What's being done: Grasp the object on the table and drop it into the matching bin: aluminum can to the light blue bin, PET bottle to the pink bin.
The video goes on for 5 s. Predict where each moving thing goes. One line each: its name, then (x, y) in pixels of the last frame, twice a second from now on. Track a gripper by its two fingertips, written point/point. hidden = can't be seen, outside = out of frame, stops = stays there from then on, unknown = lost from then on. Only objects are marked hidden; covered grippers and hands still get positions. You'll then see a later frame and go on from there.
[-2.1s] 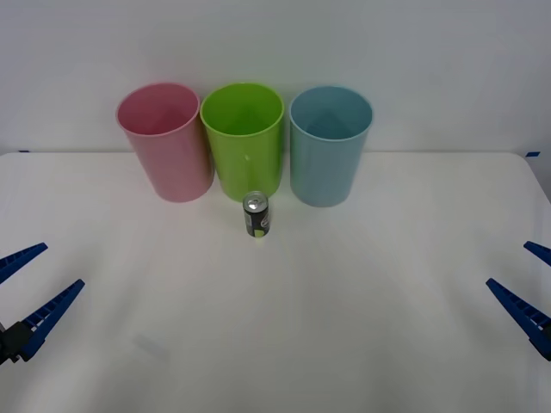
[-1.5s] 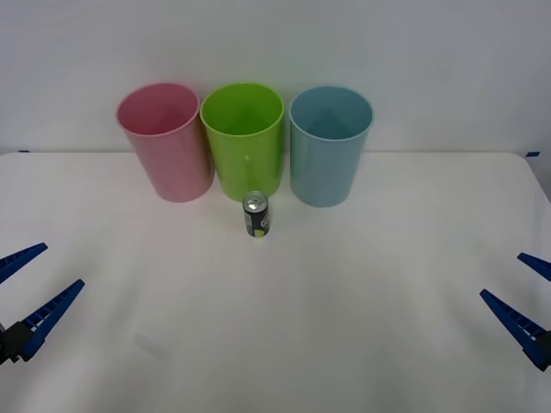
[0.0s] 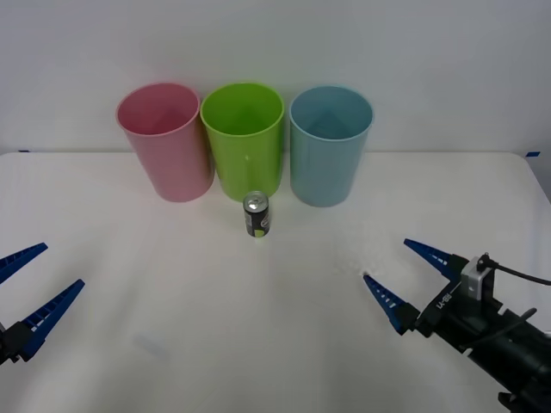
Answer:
robot's right gripper: (368, 273)/(405, 242) (335, 267)/(374, 236) (304, 259)/(343, 228) (279, 251)/(317, 223) (260, 242)/(298, 216) (247, 231)/(285, 207) (237, 219)/(276, 197) (232, 218)/(271, 196) (232, 219)/(270, 197) (248, 210)/(256, 205) (250, 207)/(252, 205)

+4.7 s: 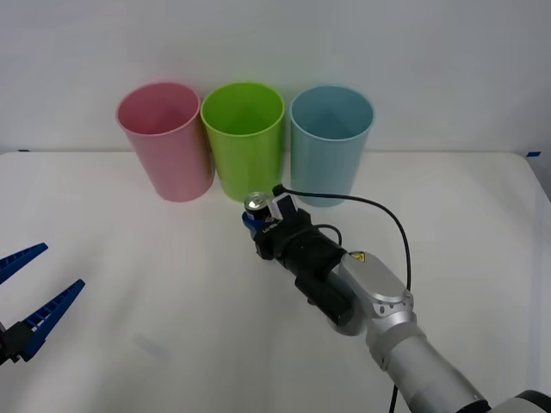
black aluminum can: (258, 215) (269, 217) (285, 217) (309, 206) (331, 176) (353, 134) (362, 96) (351, 75) (336, 67) (332, 70) hidden
robot's right gripper: (251, 208)/(253, 207) (252, 206)/(254, 205) (277, 208)/(280, 207) (298, 195)/(300, 194) (320, 161)/(323, 159) (343, 114)/(346, 113) (356, 76)/(359, 75) (342, 60)/(345, 59) (325, 51)/(328, 50) (323, 51)/(329, 50) (302, 57)/(346, 47)

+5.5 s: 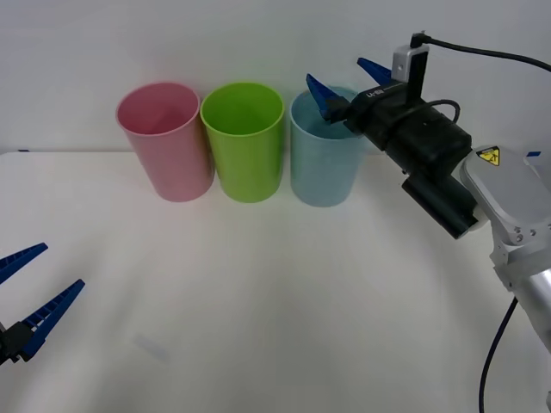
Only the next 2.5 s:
robot's right gripper: (310, 73)/(356, 59) (329, 114)/(375, 93) (353, 165)/(397, 137) (382, 218)/(423, 181) (410, 266)/(446, 221) (433, 302)/(467, 254)

